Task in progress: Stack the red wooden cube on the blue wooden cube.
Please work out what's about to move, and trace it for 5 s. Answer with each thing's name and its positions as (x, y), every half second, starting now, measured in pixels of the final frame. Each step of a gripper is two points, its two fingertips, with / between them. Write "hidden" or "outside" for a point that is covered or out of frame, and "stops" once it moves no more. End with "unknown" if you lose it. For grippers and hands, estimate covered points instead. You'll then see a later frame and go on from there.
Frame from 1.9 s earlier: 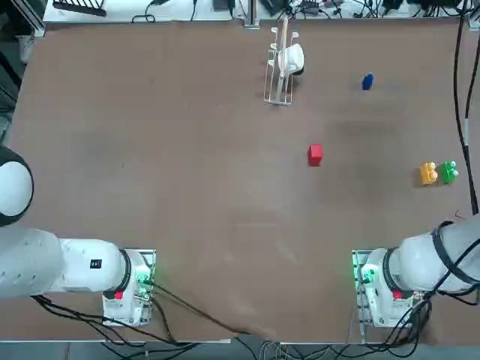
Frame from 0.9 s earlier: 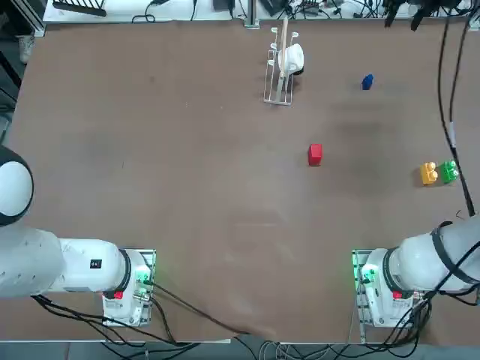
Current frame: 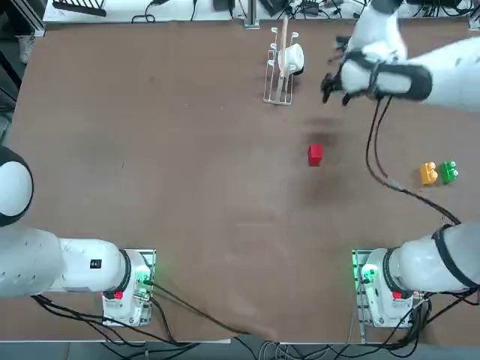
red wooden cube: (315, 155) (315, 155) (315, 155) (315, 155) (315, 155) (315, 155) (315, 148) (315, 139) (321, 123) (345, 87) (364, 70)
right gripper: (325, 103)/(344, 105) (310, 130)/(329, 132) (309, 142)/(327, 145) (307, 149)/(325, 152) (306, 156)/(324, 158) (306, 159)/(324, 161) (306, 153)/(323, 155) (307, 145)/(322, 147) (313, 130)/(328, 131) (336, 94)/(351, 95) (354, 78)/(369, 78)

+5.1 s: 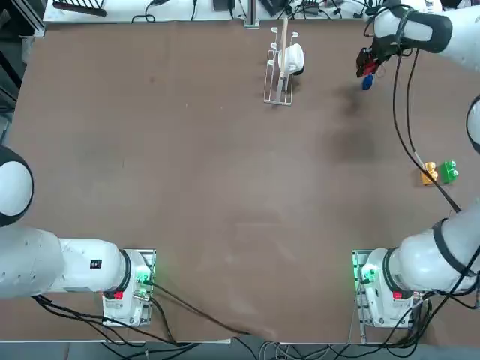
red wooden cube: (368, 67) (372, 72) (379, 65) (378, 66) (377, 69) stops
right gripper: (359, 75)/(373, 75) (363, 79)/(377, 78) (371, 74)/(385, 72) (368, 74)/(383, 74) (367, 76)/(382, 77) stops

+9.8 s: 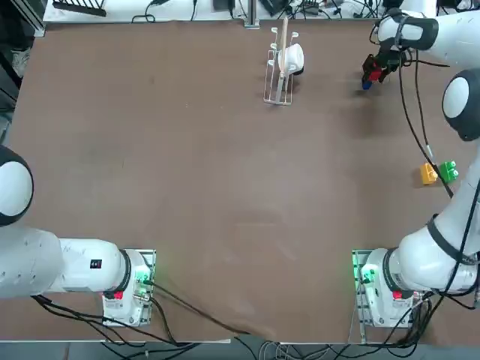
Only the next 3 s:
right gripper: (364, 80)/(380, 82) (371, 60)/(389, 61) (378, 41)/(398, 41) (385, 21)/(407, 20) outside outside outside

